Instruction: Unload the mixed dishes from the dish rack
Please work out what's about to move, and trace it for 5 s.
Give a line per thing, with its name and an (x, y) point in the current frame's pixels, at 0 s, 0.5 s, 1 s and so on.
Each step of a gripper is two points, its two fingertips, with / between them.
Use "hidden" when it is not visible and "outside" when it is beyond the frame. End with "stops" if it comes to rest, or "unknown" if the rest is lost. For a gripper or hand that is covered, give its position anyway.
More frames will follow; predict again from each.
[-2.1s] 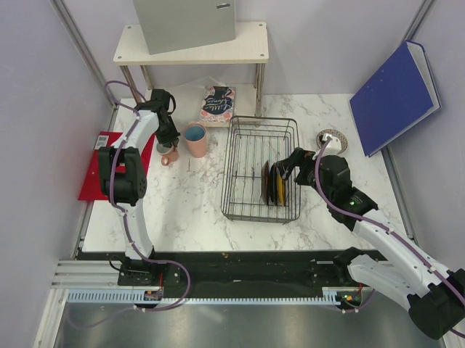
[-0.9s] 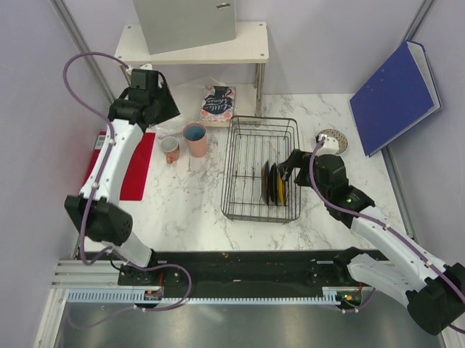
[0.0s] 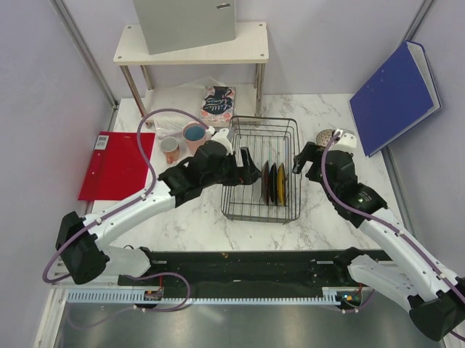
yellow patterned plate: (281, 184) (281, 184) (281, 184) (281, 184) (281, 184) (282, 183) (283, 179) (280, 162) (276, 160) (253, 171) (232, 193)
robot's left gripper: (239, 174)/(260, 174) (219, 180)/(244, 180) (217, 190)/(241, 189) (217, 194)/(241, 194) (215, 197)/(239, 197) (215, 198)/(239, 198) (215, 199)/(239, 199) (213, 195)/(237, 195) (199, 178)/(224, 178) (195, 172)/(221, 177) (196, 172)/(220, 183)
robot's right gripper: (296, 157)/(321, 163) (290, 174)/(314, 177) (285, 188)/(300, 187) (281, 190)/(292, 188) (276, 189)/(285, 187) (278, 188)/(280, 188) (282, 187)/(282, 187) (281, 172)/(281, 172) (278, 179)/(278, 179) (259, 190)/(259, 190) (240, 209)/(240, 209)

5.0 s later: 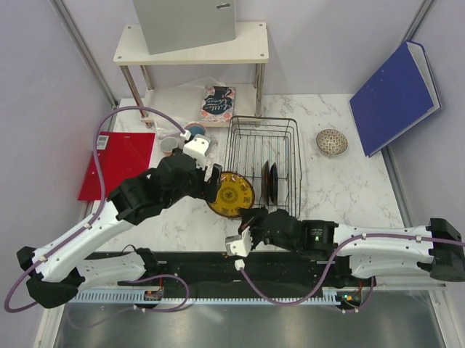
robot's left gripper: (195, 173)/(220, 183) (200, 186)/(215, 193) (204, 189)/(212, 192) (213, 194)/(220, 198) (218, 194)/(221, 196) (217, 195)/(220, 195) (222, 191)/(223, 191) (215, 188)/(223, 189) (213, 188)/(223, 190) (220, 197)/(221, 197) (223, 198)/(223, 198)
robot's right gripper: (239, 210)/(239, 210) (238, 217)/(238, 217) (242, 217)/(242, 217) (242, 217)/(242, 217) (244, 217)/(244, 217) (244, 217)/(244, 217) (245, 214)/(245, 214) (244, 213)/(244, 213) (243, 214)/(243, 214) (242, 214)/(242, 214) (242, 221)/(239, 203)

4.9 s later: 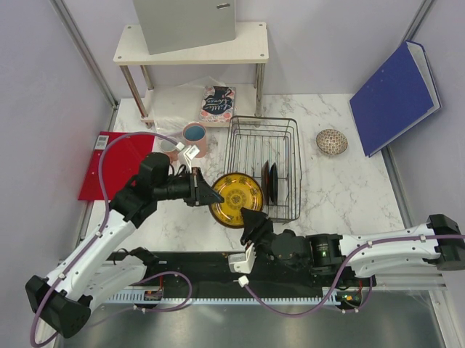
yellow patterned plate: (236, 200) (227, 181) (197, 174) (188, 184) (194, 187) (198, 193) (198, 197) stops
robot's left gripper: (223, 198)/(223, 198) (216, 188)/(216, 188) (181, 169)/(181, 169) (178, 195)/(178, 195) (185, 194)/(185, 194) (188, 202)/(191, 198) (180, 206)/(188, 198) (165, 183)/(177, 176) (170, 188)/(183, 183) (174, 193)/(186, 189) (175, 194)/(188, 189)
robot's right gripper: (242, 218)/(240, 209) (244, 219)/(248, 196) (265, 191)/(292, 167) (265, 197)/(290, 176) (265, 198)/(290, 179) (265, 198)/(290, 181) (264, 200)/(290, 182) (268, 181)/(297, 171) (272, 163)/(293, 161) (269, 177)/(280, 175) (269, 180)/(275, 179)

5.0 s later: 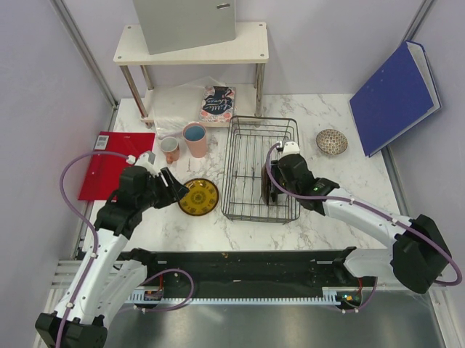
black plate: (273, 182) (280, 177) (279, 158) (268, 172) (237, 194) (223, 210) (225, 204) (226, 202) (225, 202) stops
robot's left gripper: (175, 194)/(188, 189) (176, 193)/(188, 189) (178, 193)/(189, 189) (188, 187)/(196, 184) (194, 183)/(205, 181) (204, 190)/(215, 189) (196, 196)/(208, 196) (202, 196)/(214, 197) (208, 201)/(214, 201) (218, 205)/(219, 205) (218, 206)/(219, 206)
robot's right gripper: (270, 180)/(275, 179) (278, 175)/(279, 174) (279, 162)/(280, 162) (270, 185)/(270, 183) (240, 206)/(240, 205) (227, 222)/(227, 221) (228, 220)/(228, 219) (229, 215)/(229, 214) (228, 216)/(228, 215) (225, 213)/(224, 212) (226, 220)/(223, 204)

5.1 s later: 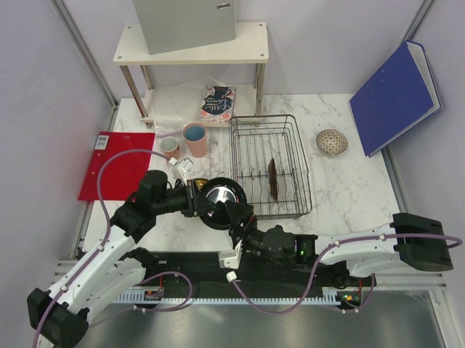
black plate: (222, 203) (206, 192) (198, 192) (198, 193) (199, 194) (202, 197) stops
robot's left gripper: (217, 207)/(218, 207) (201, 182)/(202, 182) (195, 198)/(196, 197) (196, 199)/(197, 198) (191, 198)/(200, 193) (187, 211)/(197, 206) (177, 204)/(188, 200) (173, 177)/(184, 173) (180, 184)/(190, 182) (182, 186)/(192, 184) (184, 187)/(193, 184)
robot's right gripper: (226, 221)/(224, 203) (238, 186)/(265, 163) (257, 180)/(282, 167) (255, 187)/(280, 173) (253, 188)/(278, 175) (250, 190)/(275, 176) (250, 191)/(275, 178) (270, 173)/(298, 167) (264, 173)/(286, 166) (260, 177)/(276, 170) (268, 172)/(268, 172)

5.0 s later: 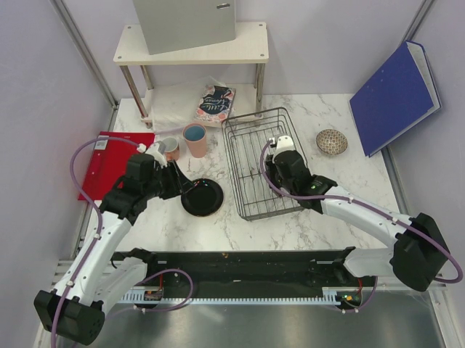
brown plate: (273, 176) (275, 176) (271, 178) (271, 178) (271, 178) (273, 180) (274, 183) (274, 186) (274, 183) (274, 178) (277, 169)
robot's left gripper: (184, 187)/(193, 184) (185, 188)/(194, 185) (204, 187)/(213, 185) (221, 189)/(231, 187) (232, 183)/(232, 183) (232, 183)/(232, 183) (231, 182)/(231, 182) (229, 180)/(229, 180) (229, 179)/(229, 179) (230, 168)/(237, 168) (215, 149)/(224, 149)
robot's right gripper: (268, 172)/(268, 172) (270, 174)/(270, 174) (268, 176)/(268, 176) (263, 177)/(263, 177) (266, 177)/(266, 177) (270, 179)/(270, 179) (272, 182)/(272, 182) (273, 184)/(273, 184) (273, 182)/(273, 182) (272, 176)/(272, 176) (277, 177)/(277, 177)

